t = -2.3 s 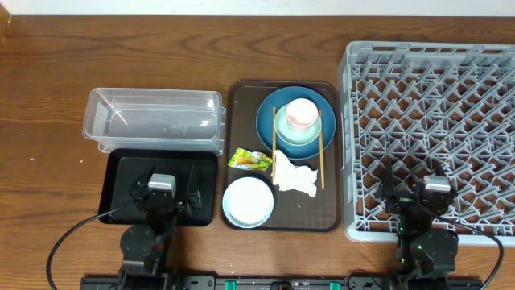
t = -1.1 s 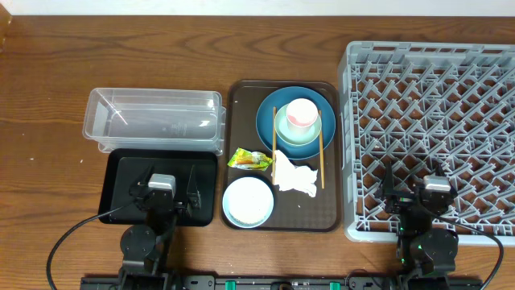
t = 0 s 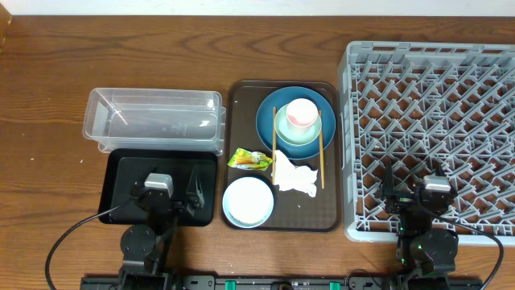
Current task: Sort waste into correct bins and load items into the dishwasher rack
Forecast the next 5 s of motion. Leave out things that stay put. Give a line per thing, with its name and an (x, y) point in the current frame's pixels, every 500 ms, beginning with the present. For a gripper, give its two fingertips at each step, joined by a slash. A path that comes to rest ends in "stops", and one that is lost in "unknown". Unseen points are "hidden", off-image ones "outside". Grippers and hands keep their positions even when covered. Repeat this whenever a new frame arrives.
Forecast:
left gripper: (155, 168)/(196, 166) (190, 172)/(223, 181) (201, 161)/(223, 171) (232, 147)/(243, 164) (248, 134)/(253, 159) (252, 139)/(247, 166) (255, 143)/(241, 174) (259, 148)/(236, 182) (264, 151)/(241, 188) (266, 146)/(245, 187) (265, 150)/(245, 189)

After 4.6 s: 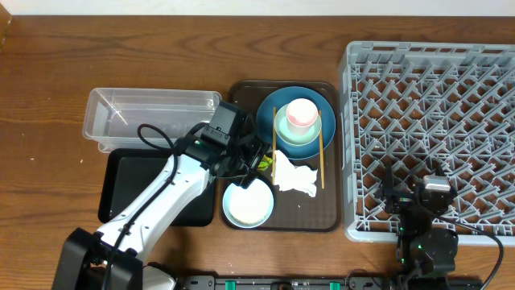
yellow-green snack wrapper: (249, 160) (249, 160) (249, 160) (254, 157) (258, 155) (270, 137) (241, 109) (185, 108) (184, 125) (182, 130) (182, 130)
left gripper: (266, 146)/(245, 187) (265, 151)/(245, 189) (264, 145)/(246, 186) (262, 148)/(251, 173) (261, 152)/(255, 164) (266, 139)/(263, 147) (238, 115)/(242, 120) (182, 110)/(188, 114) (173, 114)/(185, 128) (172, 109)/(192, 128) (204, 138)/(229, 170)

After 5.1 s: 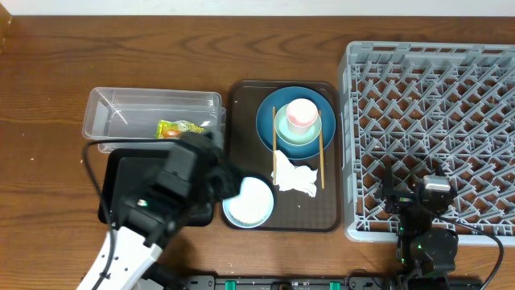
left gripper: (211, 143)/(237, 179) (263, 163)/(290, 201) (278, 162)/(299, 201) (284, 161)/(302, 200) (282, 162)/(303, 197) (279, 163)/(304, 193) (278, 161)/(304, 190) (282, 164)/(304, 193) (286, 164)/(307, 192) (290, 164)/(311, 190) (293, 165)/(312, 189)

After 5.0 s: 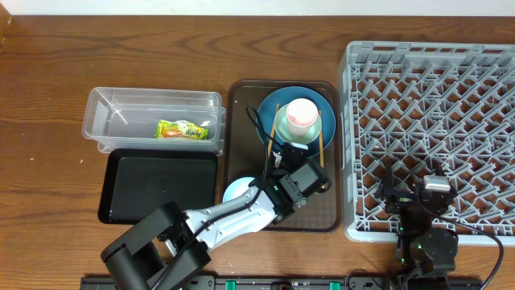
crumpled white napkin: (294, 176) (294, 176) (294, 176) (295, 176) (303, 174) (299, 160) hidden hidden (187, 122) hidden (183, 122)
left gripper: (293, 165)/(312, 189) (295, 167)/(311, 187) (300, 171)/(309, 182) (302, 173)/(308, 180) (303, 171)/(309, 178) (283, 155)/(289, 161) (232, 129)/(239, 133) (183, 115)/(197, 119) (182, 113)/(212, 130) (211, 127)/(237, 158) (245, 157)/(266, 187)

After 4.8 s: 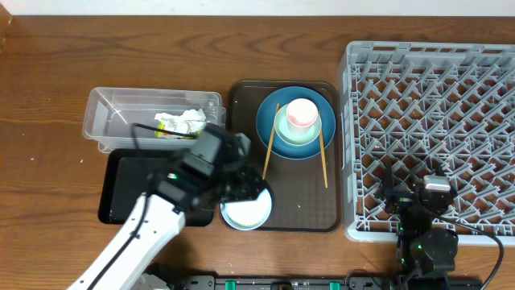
left gripper: (241, 150)/(261, 185) (251, 169)/(274, 189) (261, 188)/(288, 193) (261, 188)/(288, 193) (264, 193)/(291, 197) (263, 194)/(290, 198) (263, 195)/(289, 199) (262, 196)/(288, 200) (261, 197)/(284, 201) (264, 198)/(277, 200) (266, 198)/(272, 200)

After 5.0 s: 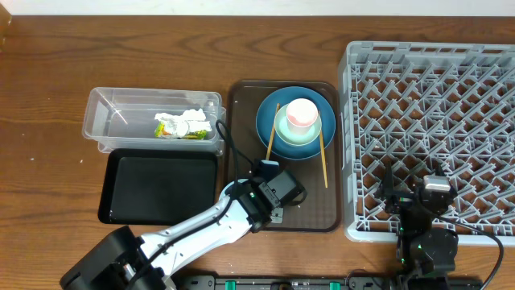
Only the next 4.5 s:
light blue bowl: (245, 205) (241, 201) (239, 194) (210, 188) (175, 183) (176, 169) (182, 163) (188, 160) (171, 168) (175, 170)
left gripper: (266, 198)/(272, 200) (264, 197)/(270, 198) (261, 191)/(267, 192) (227, 177)/(233, 177) (185, 161)/(191, 160) (180, 158)/(185, 153) (179, 154)/(185, 149) (179, 151)/(186, 146) (159, 159)/(165, 151) (164, 160)/(171, 154)

